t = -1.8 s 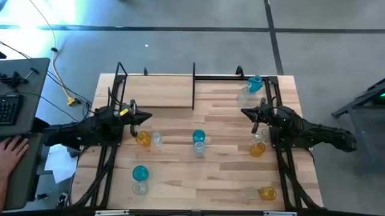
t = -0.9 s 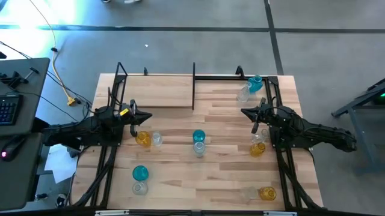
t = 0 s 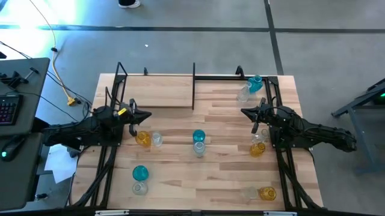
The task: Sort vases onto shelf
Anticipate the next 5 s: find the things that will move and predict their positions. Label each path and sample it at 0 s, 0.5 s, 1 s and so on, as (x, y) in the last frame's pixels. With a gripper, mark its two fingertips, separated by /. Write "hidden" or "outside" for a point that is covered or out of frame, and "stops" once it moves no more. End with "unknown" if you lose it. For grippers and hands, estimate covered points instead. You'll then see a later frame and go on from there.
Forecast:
robot's left gripper: (152, 114)/(152, 114) (153, 118)/(153, 118) (160, 116)/(160, 116) (163, 117)/(163, 117) (161, 121)/(161, 121) (159, 125)/(159, 125) (156, 126)/(156, 126) (151, 133)/(152, 138) (142, 133)/(144, 141) (137, 131)/(139, 138) (142, 129)/(143, 135)

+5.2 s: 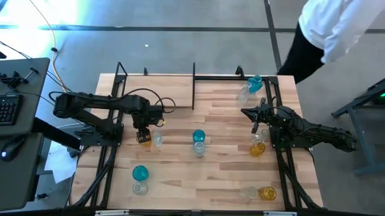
amber glass vase: (143, 139) (143, 139) (143, 139) (143, 139) (142, 139) (142, 138) (142, 133) (155, 114) (168, 95) (181, 76) (181, 79)
robot's left gripper: (142, 129)/(144, 135) (142, 129)/(143, 135) (140, 130)/(141, 135) (141, 130)/(141, 136) (138, 133)/(139, 138) (138, 135)/(138, 137) (140, 130)/(140, 131) (145, 115)/(145, 116) (163, 93)/(164, 94) (177, 74)/(178, 75) (177, 77)/(178, 77)

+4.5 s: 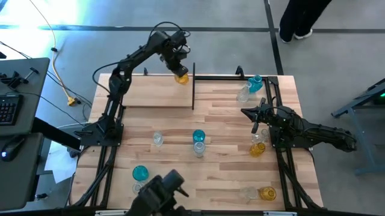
robot's left gripper: (177, 74)/(178, 75) (177, 77)/(178, 77) (177, 76)/(179, 78) (177, 71)/(179, 73) (178, 82)/(178, 82) (176, 89)/(176, 89) (178, 83)/(178, 83) (181, 87)/(181, 87) (185, 84)/(185, 84) (183, 82)/(183, 82) (186, 85)/(186, 85)

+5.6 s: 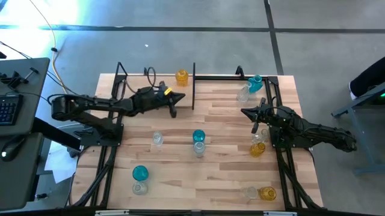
robot's right gripper: (241, 110)/(241, 110) (241, 110)/(241, 110) (241, 110)/(241, 110) (241, 110)/(241, 110) (241, 109)/(241, 109) (248, 97)/(248, 97) (252, 91)/(253, 91) (248, 89)/(255, 86) (244, 86)/(254, 84) (243, 86)/(251, 84) (242, 86)/(244, 86)

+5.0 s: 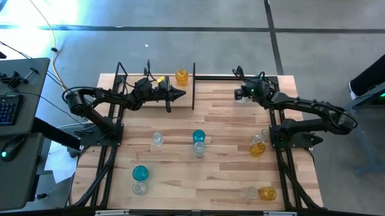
clear glass vase: (242, 93) (230, 91) (206, 78) (174, 77) (167, 79) (165, 89) stops
robot's left gripper: (186, 93)/(186, 93) (180, 89)/(180, 89) (170, 81)/(170, 81) (163, 73)/(163, 73) (149, 66)/(149, 66) (149, 66)/(149, 66) (149, 66)/(149, 66) (150, 67)/(150, 67) (151, 68)/(151, 68) (153, 76)/(153, 76) (162, 91)/(162, 91)
robot's right gripper: (242, 86)/(244, 86) (229, 84)/(231, 82) (206, 72)/(208, 70) (169, 72)/(170, 69) (164, 75)/(165, 73) (162, 85)/(162, 83) (161, 85)/(161, 83) (161, 83)/(163, 78) (164, 78)/(167, 71) (172, 83)/(172, 82) (203, 85)/(203, 85)

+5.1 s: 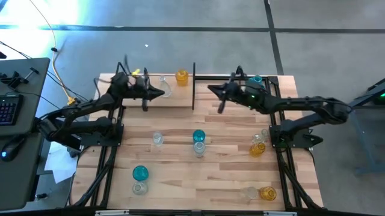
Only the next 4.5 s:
clear glass vase: (165, 87) (165, 87) (164, 85) (163, 82) (163, 80) stops
robot's left gripper: (165, 93)/(165, 93) (163, 93)/(163, 93) (164, 89)/(164, 89) (164, 84)/(164, 84) (163, 82)/(163, 82) (167, 85)/(167, 85) (166, 82)/(166, 82) (165, 82)/(165, 82) (158, 81)/(158, 81) (159, 80)/(159, 80)
robot's right gripper: (208, 87)/(208, 87) (215, 90)/(215, 90) stops

